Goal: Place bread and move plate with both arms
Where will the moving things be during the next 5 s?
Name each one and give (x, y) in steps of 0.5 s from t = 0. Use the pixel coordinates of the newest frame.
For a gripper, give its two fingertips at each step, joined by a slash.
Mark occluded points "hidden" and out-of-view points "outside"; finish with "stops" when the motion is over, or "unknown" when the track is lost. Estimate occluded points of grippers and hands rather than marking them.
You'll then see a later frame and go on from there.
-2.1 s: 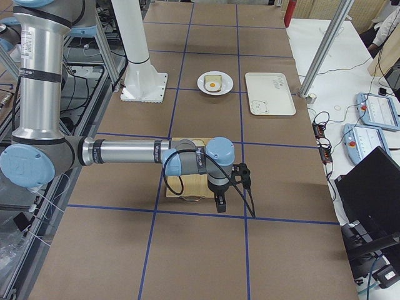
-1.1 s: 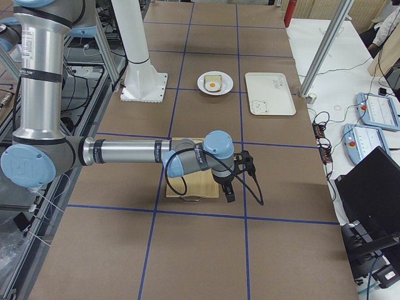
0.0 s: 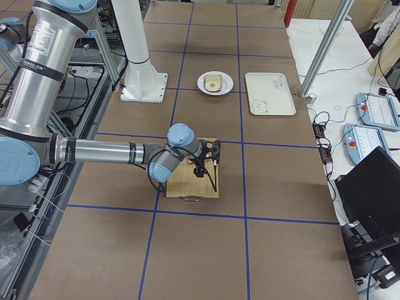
plain bread slice: (199, 154) (199, 154) (199, 154) (199, 154) (199, 154) (199, 154) (201, 152) (204, 148) (206, 144) (211, 137) (219, 118)
robot's right gripper: (206, 154)/(205, 172) (203, 146)/(201, 162) (199, 151)/(197, 165) (197, 155)/(196, 164) (196, 156)/(195, 165) (195, 158)/(195, 163) (195, 159)/(195, 160) (196, 157)/(196, 158) (200, 151)/(200, 151) (208, 139)/(208, 139) (218, 121)/(218, 122)

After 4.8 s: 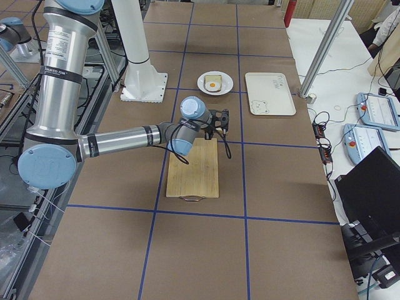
plain bread slice: (216, 129) (223, 100) (223, 86) (219, 83) (215, 81) hidden hidden (213, 79) stops
robot's left gripper: outside outside outside outside outside outside (234, 3)/(228, 6) (226, 26)/(224, 25) (214, 53)/(215, 51) (208, 71)/(209, 70) (209, 75)/(209, 74)
robot's right gripper: (214, 129)/(214, 130) (225, 102)/(225, 102) (221, 76)/(221, 76) (211, 72)/(211, 73) (211, 80)/(211, 81) (226, 82)/(225, 93) (245, 111)/(245, 125) (245, 154)/(250, 170) (223, 185)/(225, 206) (218, 191)/(220, 212) (218, 191)/(220, 212)

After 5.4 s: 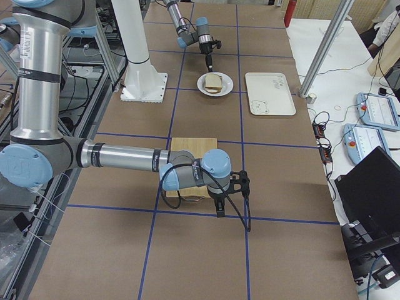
plain bread slice: (213, 81) (214, 82) (214, 83) (225, 80) (239, 76) (253, 82) (268, 87) (275, 89) stops
round white plate: (215, 84) (215, 84) (215, 85) (224, 82) (237, 77) (250, 82) (264, 87) (271, 90) stops
bread slice with fried egg: (213, 84) (213, 85) (214, 86) (223, 83) (235, 78) (249, 83) (262, 88) (269, 91) stops
robot's left gripper: (210, 75)/(210, 74) (211, 78)/(211, 77) (211, 79)/(212, 79) (213, 75)/(213, 75) (229, 72)/(229, 71) (255, 74)/(255, 74) (261, 81)/(261, 81) (255, 85)/(257, 84) (243, 68)/(249, 67) (238, 37)/(237, 43) (239, 6)/(235, 13)

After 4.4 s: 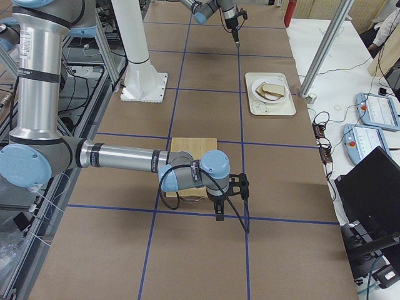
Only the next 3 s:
robot's left gripper: (237, 44)/(238, 49) (240, 12)/(236, 19) outside/(231, 1) outside outside stops
robot's right gripper: (218, 194)/(220, 216) (217, 195)/(219, 217) (219, 194)/(220, 216) (217, 183)/(218, 205) (216, 182)/(217, 204) (215, 186)/(216, 208) (215, 187)/(215, 209)

